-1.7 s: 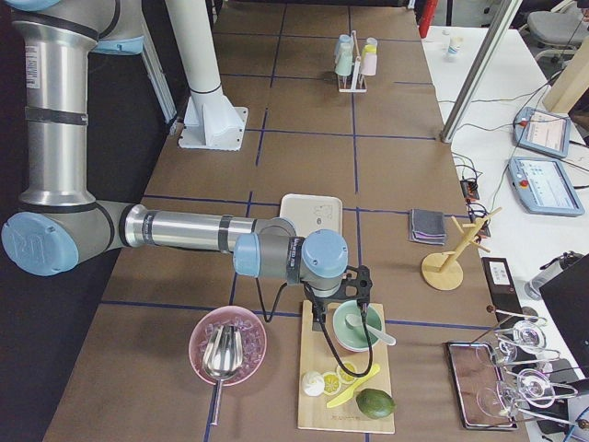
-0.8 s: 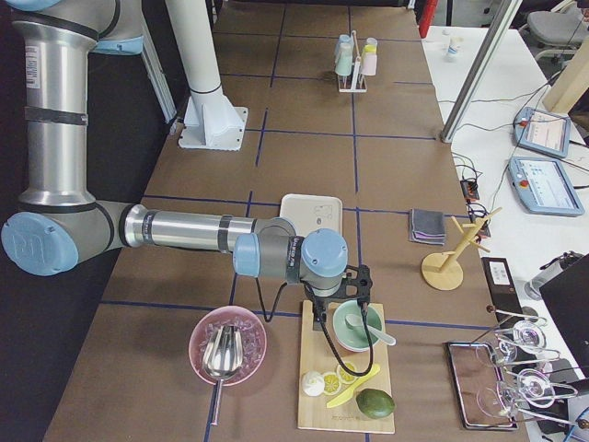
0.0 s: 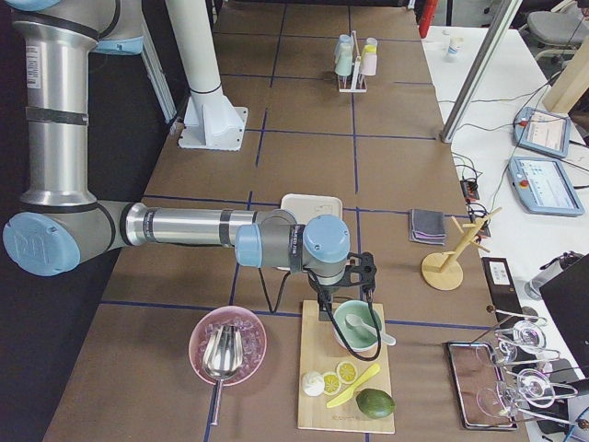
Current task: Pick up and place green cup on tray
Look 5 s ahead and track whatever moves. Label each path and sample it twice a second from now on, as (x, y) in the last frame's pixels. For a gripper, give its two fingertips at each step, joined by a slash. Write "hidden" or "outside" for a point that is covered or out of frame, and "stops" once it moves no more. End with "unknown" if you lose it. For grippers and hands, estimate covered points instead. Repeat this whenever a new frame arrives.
robot's right gripper: (325, 278)/(325, 312) (325, 274)/(326, 307) (327, 267)/(328, 299) (325, 255)/(325, 285) (320, 251)/(318, 278) (313, 250)/(311, 276) (308, 252)/(306, 277) (307, 256)/(304, 280) (306, 260)/(303, 283) (306, 266)/(304, 279) (305, 268)/(305, 273)

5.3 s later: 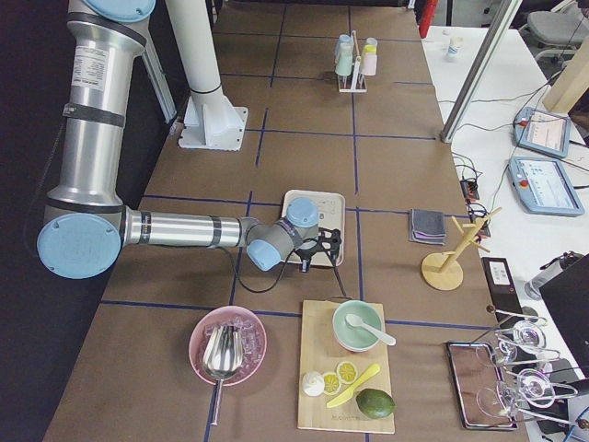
cream rectangular tray: (312, 228) (322, 196) (332, 164) (333, 144) (326, 136) (320, 128) (316, 131) stops
robot's left gripper: outside outside outside outside outside outside outside outside outside outside/(342, 2) outside/(334, 8)
robot's right gripper: (308, 263)/(308, 264) (316, 241)/(316, 242) (333, 200)/(333, 201) (330, 162)/(330, 164) (319, 148)/(318, 149) (315, 147)/(314, 148) (313, 147)/(313, 149) (317, 139)/(314, 155) (329, 136)/(324, 156) (340, 143)/(336, 163) (340, 164)/(338, 185)

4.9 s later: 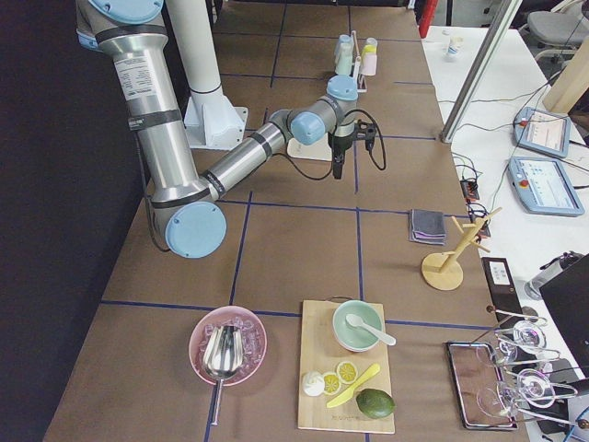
robot's left gripper: outside/(337, 6) outside/(330, 11) (347, 8)/(329, 19) (344, 24)/(327, 29) (344, 33)/(330, 30) (343, 50)/(330, 44) (345, 61)/(333, 53) (346, 67)/(334, 59) (350, 68)/(337, 60) (352, 67)/(340, 59) (354, 66)/(342, 58)
robot's right gripper: (340, 158)/(338, 178) (339, 180)/(338, 201) (336, 196)/(337, 217) (337, 205)/(338, 227) (336, 208)/(338, 229) stops

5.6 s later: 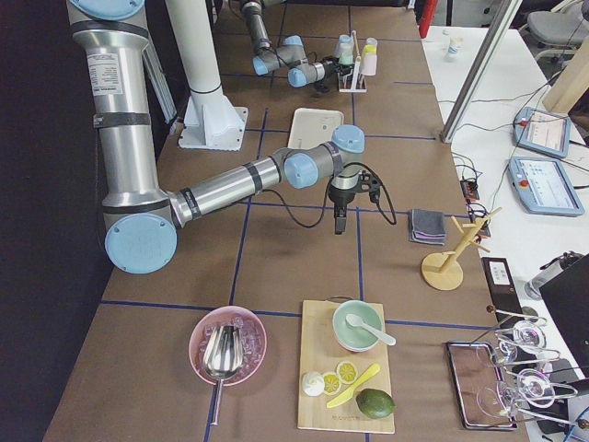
pale green cup: (345, 63) (347, 60) (348, 58) (349, 56) (348, 53) (348, 48) (348, 34) (348, 20) (345, 23) (339, 42) (333, 62)
robot's left gripper: (355, 66)/(344, 59) (356, 63)/(346, 58) (358, 60)/(348, 55) (357, 58)/(348, 53) (357, 56)/(348, 51) (357, 51)/(348, 46) (360, 39)/(350, 35) (361, 18)/(351, 18) (352, 15)/(342, 24) (347, 34)/(337, 48) (341, 59)/(331, 71)

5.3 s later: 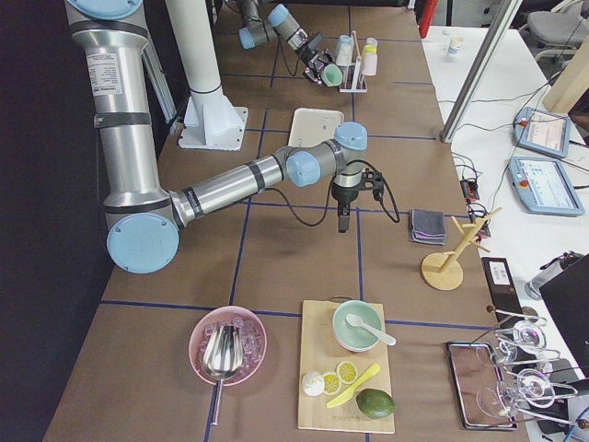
pale green cup: (329, 74) (324, 90) (322, 102) (323, 111) (323, 115) (322, 119) stops
robot's left gripper: (337, 76)/(328, 87) (331, 94)/(322, 102) (328, 107)/(318, 113) (329, 116)/(319, 122) (330, 120)/(320, 126) (330, 121)/(319, 127) (331, 120)/(318, 127) (332, 118)/(317, 126) (337, 107)/(322, 116) (353, 80)/(339, 90) (366, 43)/(355, 52)

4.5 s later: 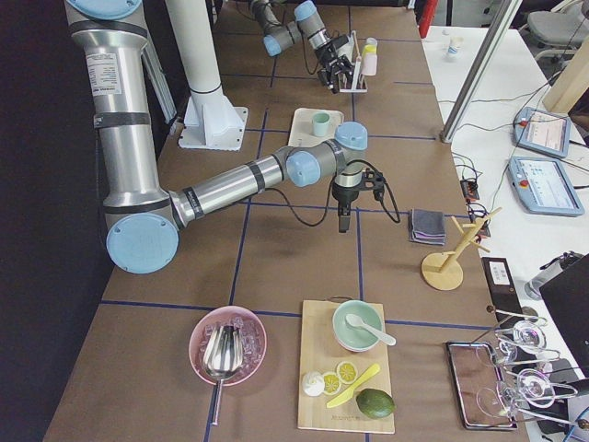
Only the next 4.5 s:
robot's left gripper: (351, 84)/(337, 94) (365, 47)/(354, 56) (370, 9)/(365, 14) outside outside/(340, 3) outside/(332, 0) stops
robot's right gripper: (342, 209)/(342, 231) (345, 206)/(346, 228) (351, 211)/(352, 235) (347, 236)/(350, 264) (340, 257)/(344, 288) (336, 267)/(339, 298) (329, 278)/(328, 310) (331, 285)/(329, 319) stops

